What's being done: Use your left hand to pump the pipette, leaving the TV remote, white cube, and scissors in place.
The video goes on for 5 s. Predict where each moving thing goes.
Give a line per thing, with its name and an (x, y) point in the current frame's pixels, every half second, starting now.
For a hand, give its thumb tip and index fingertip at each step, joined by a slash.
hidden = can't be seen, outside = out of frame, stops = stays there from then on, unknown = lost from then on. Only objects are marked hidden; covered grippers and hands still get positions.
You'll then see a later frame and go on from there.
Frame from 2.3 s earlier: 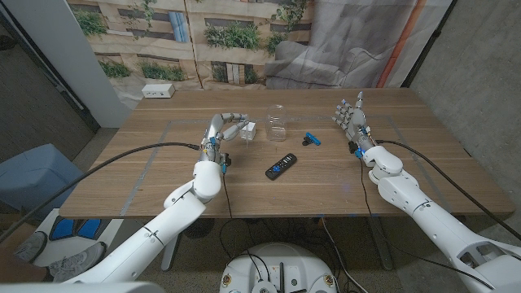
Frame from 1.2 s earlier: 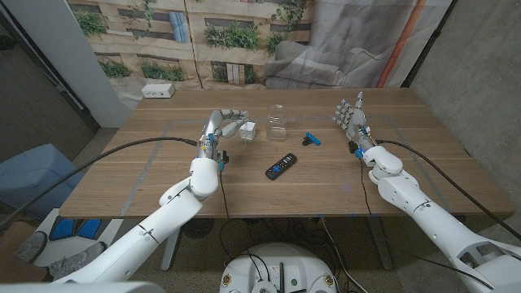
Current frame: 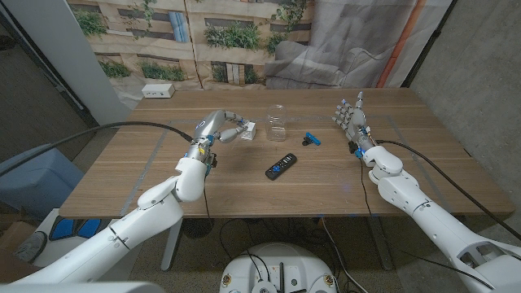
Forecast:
clear plastic pipette: (239, 136) (233, 140) (226, 143) (216, 148) (208, 153) (204, 157) (204, 160) (206, 163) (208, 165) (209, 166) (210, 168)
left robot hand: (246, 128)/(247, 125) (241, 134)/(243, 131) (234, 140)/(238, 136) (225, 146)/(229, 143) (218, 151)/(221, 148) (214, 155)/(217, 152) (214, 159)/(217, 155) (216, 160)/(219, 157) (217, 162)/(220, 158) (219, 165)/(221, 157) (220, 167)/(222, 157)

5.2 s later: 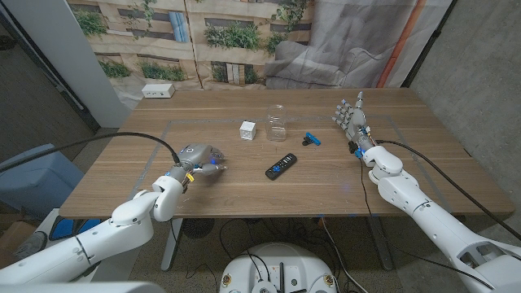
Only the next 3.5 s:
left robot hand: (221, 168)/(222, 157) (221, 167)/(225, 153) (223, 164)/(226, 149) (228, 154)/(226, 141) (226, 140)/(220, 130) (226, 128)/(219, 120) (224, 121)/(217, 115) (223, 114)/(215, 111)

